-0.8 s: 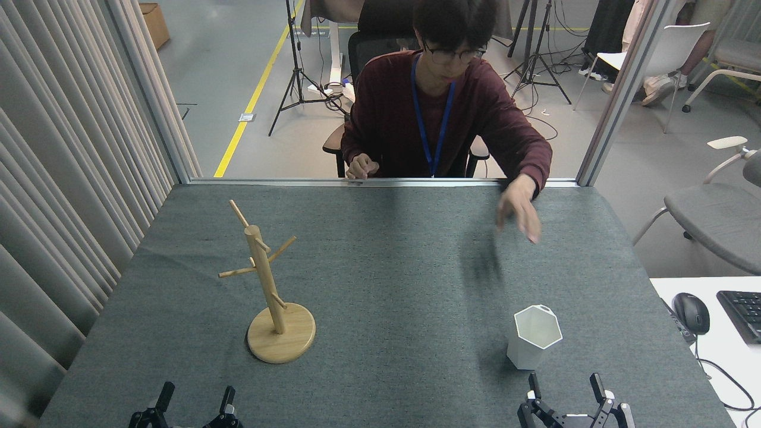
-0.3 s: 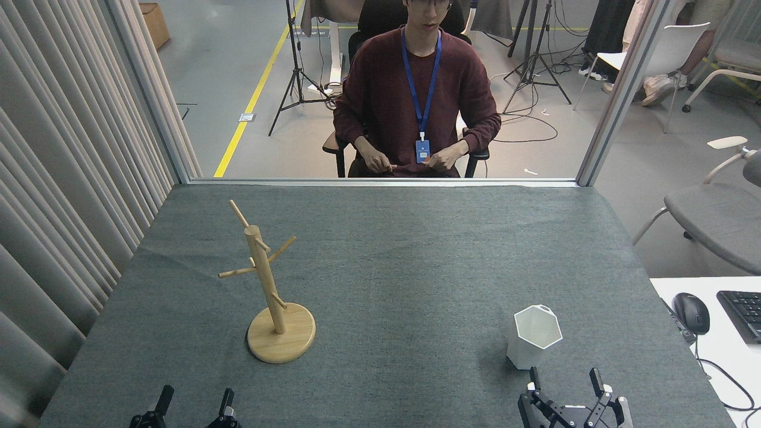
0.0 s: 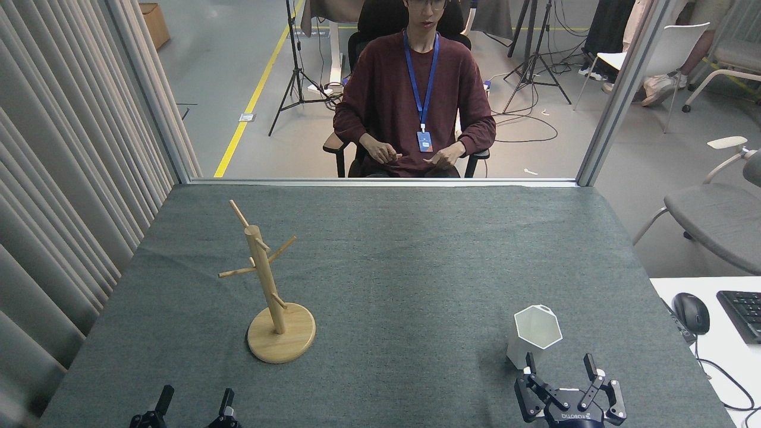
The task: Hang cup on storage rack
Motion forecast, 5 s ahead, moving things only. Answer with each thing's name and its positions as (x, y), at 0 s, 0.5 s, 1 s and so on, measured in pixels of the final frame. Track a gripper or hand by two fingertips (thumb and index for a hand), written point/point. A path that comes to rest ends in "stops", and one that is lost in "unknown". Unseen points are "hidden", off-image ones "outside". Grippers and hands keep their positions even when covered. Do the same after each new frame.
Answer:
white hexagonal cup: (534, 338) (534, 338) (534, 338) (534, 338) (536, 336) (538, 311) (480, 296) (410, 325) (385, 343) (370, 359) (356, 371)
hand on the left: (401, 155)/(392, 160) (405, 139)/(396, 149) (409, 151)/(399, 157) stops
hand on the right: (424, 159)/(433, 165) (416, 145)/(425, 150) stops
robot's left gripper: (174, 384)/(229, 386) (171, 385)/(226, 387) (170, 384)/(225, 386) (169, 384)/(225, 386) (169, 383)/(224, 386) (167, 376)/(222, 377) (259, 364)/(309, 381) (319, 352)/(365, 381) (331, 360)/(377, 393) stops
robot's right gripper: (582, 353)/(530, 354) (575, 342)/(524, 343) (567, 336)/(518, 337) (556, 334)/(508, 335) (555, 334)/(510, 333) (553, 309)/(518, 308) (501, 269)/(463, 275) (418, 320)/(379, 336) (400, 336)/(360, 354) (381, 349)/(341, 372) (367, 362)/(326, 386)

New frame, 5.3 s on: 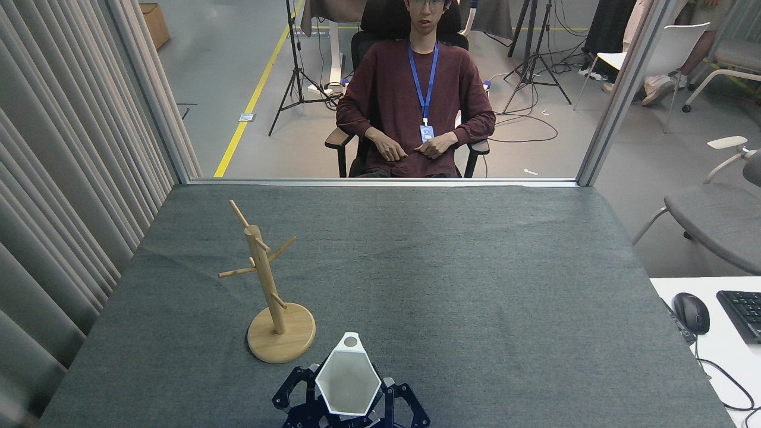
white hexagonal cup: (348, 377) (349, 373) (346, 371) (322, 366) (260, 346) (219, 330) (216, 316) (223, 306) (232, 301) (239, 299) (246, 303)
robot's left gripper: (344, 354)/(379, 382) (350, 350)/(376, 370) (350, 351)/(376, 371) (348, 354)/(374, 374) (279, 330)/(307, 342) (189, 313)/(221, 317) (203, 298)/(230, 304) (206, 289)/(233, 295) (215, 285)/(240, 294) (206, 284)/(253, 302) (215, 290)/(263, 307)
robot's right gripper: (362, 367)/(322, 392) (374, 368)/(320, 401) (356, 357)/(297, 395) (501, 308)/(442, 309) (567, 368)/(513, 371) stops

